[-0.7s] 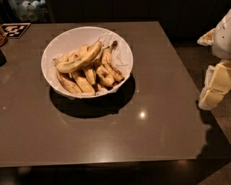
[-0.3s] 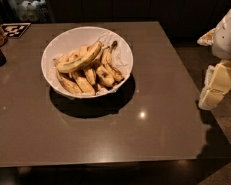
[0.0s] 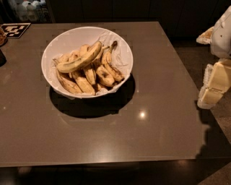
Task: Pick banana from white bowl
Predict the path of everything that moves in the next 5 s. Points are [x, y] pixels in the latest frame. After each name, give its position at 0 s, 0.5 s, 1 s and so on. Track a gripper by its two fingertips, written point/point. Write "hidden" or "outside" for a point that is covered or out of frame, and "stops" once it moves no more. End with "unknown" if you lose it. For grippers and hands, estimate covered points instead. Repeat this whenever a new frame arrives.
robot gripper: [203, 106]/[197, 40] [187, 99]/[178, 36] [181, 96]/[172, 33] [168, 95]/[159, 30] [145, 87]/[137, 25] [130, 78]/[121, 19] [117, 69]/[107, 14] [103, 63]/[93, 13] [95, 72]/[84, 25] [91, 80]/[80, 39] [89, 82]/[79, 48]

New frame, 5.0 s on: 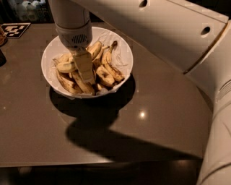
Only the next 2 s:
yellow banana: [80, 61] [80, 61] [82, 60] [85, 59] [88, 59]
robot gripper: [89, 82]/[79, 48] [86, 75]/[80, 56] [87, 73]/[83, 58] [91, 71]/[87, 57] [94, 70]/[91, 56]

